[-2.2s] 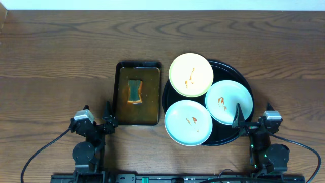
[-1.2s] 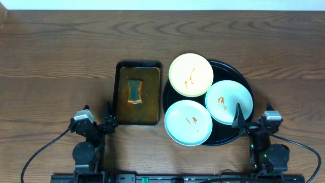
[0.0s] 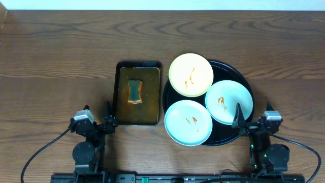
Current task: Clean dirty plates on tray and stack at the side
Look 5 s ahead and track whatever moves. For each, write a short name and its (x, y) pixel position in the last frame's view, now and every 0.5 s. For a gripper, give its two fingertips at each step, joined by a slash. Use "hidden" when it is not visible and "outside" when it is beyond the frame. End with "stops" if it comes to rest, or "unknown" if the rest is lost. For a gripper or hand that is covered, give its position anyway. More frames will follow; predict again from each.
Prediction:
robot's left gripper: (88, 106)/(107, 102) (88, 106)/(107, 102) (91, 114)/(110, 109) (86, 107)/(106, 101) (88, 107)/(108, 101) (88, 107)/(108, 101) (95, 85)/(111, 81) (122, 86)/(137, 85) (126, 91)/(139, 91) (130, 91)/(141, 91) (132, 90)/(140, 90)
robot's right gripper: (238, 104)/(266, 104) (238, 104)/(265, 104) (239, 107)/(266, 108) (240, 102)/(268, 103) (232, 101)/(257, 103) (216, 102)/(238, 104) (210, 108)/(233, 109) stops

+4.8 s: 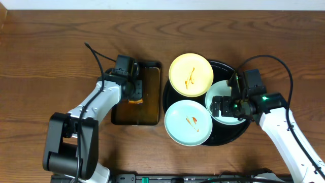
green and orange sponge: (136, 92) (136, 92) (136, 86) (134, 67) (132, 57) (130, 49) (130, 48) (131, 50) (134, 63) (135, 78) (137, 91)
robot's left gripper: (131, 90)/(140, 91) (135, 92)/(137, 92) (133, 88)/(134, 88) (130, 68)/(131, 68) (127, 54)/(129, 54) (126, 50)/(127, 50) (126, 49)/(127, 49) (126, 49)/(127, 49) (132, 69)/(133, 69) (133, 89)/(134, 89) (133, 90)/(134, 90)

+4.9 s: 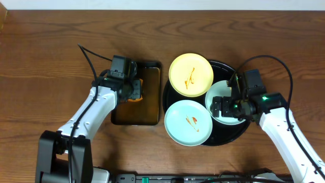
green and orange sponge: (136, 90) (143, 93) (185, 108) (198, 119) (202, 124) (205, 127) (205, 129) (187, 117) (164, 103) (140, 92) (139, 93)
robot's left gripper: (133, 89)/(134, 89) (142, 92)/(143, 92) (181, 106)/(182, 106) (196, 118)/(197, 118) (202, 124)/(203, 124) (205, 126)/(206, 126) (204, 130)/(205, 130) (181, 113)/(181, 113) (162, 99)/(163, 99) (136, 91)/(137, 91) (135, 92)/(136, 92)
robot's right gripper: (211, 108)/(235, 110) (212, 113)/(236, 115) (209, 124)/(221, 126) (210, 130)/(216, 132) (211, 130)/(214, 131) (212, 130)/(212, 130) (212, 130)/(212, 130) (211, 130)/(211, 130) (209, 128)/(215, 130) (205, 129)/(210, 130) (207, 125)/(207, 125)

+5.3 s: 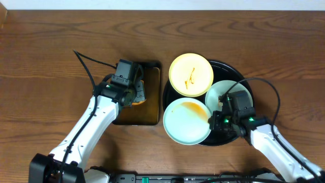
light blue plate: (187, 121) (205, 114) (207, 103) (208, 91) (219, 82) (244, 77) (268, 75) (282, 85) (276, 87) stops
robot's right gripper: (209, 121)/(209, 121) (229, 110)/(229, 110) (240, 91)/(240, 91) (234, 80)/(234, 80) (220, 75)/(220, 75) (243, 72)/(243, 72) (304, 85)/(304, 85) (302, 91)/(305, 95) (257, 103)/(265, 108) (233, 124)/(241, 129) (231, 123)/(238, 129)

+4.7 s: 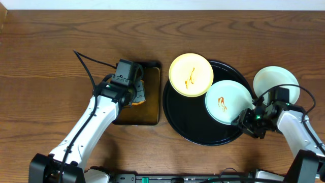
green and orange sponge: (138, 93) (138, 93) (138, 93) (138, 93) (154, 94) (185, 98) (205, 112) (215, 125) (197, 109) (181, 98) (154, 96)
light blue plate: (229, 102) (229, 102) (229, 102) (229, 102) (221, 107) (210, 114) stops
robot's left gripper: (135, 92)/(136, 92) (135, 92)/(136, 92) (135, 92)/(136, 92) (135, 92)/(136, 92) (138, 92)/(139, 92) (184, 97)/(185, 97) (220, 113)/(221, 113) (212, 123)/(213, 123) (194, 108)/(195, 108) (176, 97)/(177, 97) (143, 94)/(144, 94)
robot's right gripper: (232, 123)/(240, 129) (231, 122)/(238, 129) (233, 121)/(240, 127) (236, 120)/(241, 125) (233, 124)/(233, 124) (228, 125)/(228, 125) (228, 125)/(228, 125) (228, 126)/(228, 126) (228, 127)/(228, 127) (228, 126)/(228, 126) (230, 119)/(230, 119)

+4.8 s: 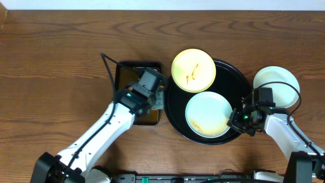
green and orange sponge: (157, 97) (151, 96) (146, 95) stops
light blue plate: (209, 114) (207, 113) (206, 112) (205, 111) (202, 108) (204, 103) (217, 99) (221, 95) (221, 96) (220, 88) (220, 73)
robot's left gripper: (153, 97)/(154, 97) (143, 94)/(143, 94) stops
robot's right gripper: (228, 123)/(228, 123) (235, 106)/(235, 106) (232, 103)/(235, 103) (224, 105)/(226, 105) (221, 106)/(221, 106) (220, 101)/(220, 101) (246, 92)/(246, 92) (245, 91)/(245, 91) (244, 96)/(244, 96) (250, 90)/(250, 90) (242, 75)/(242, 75)

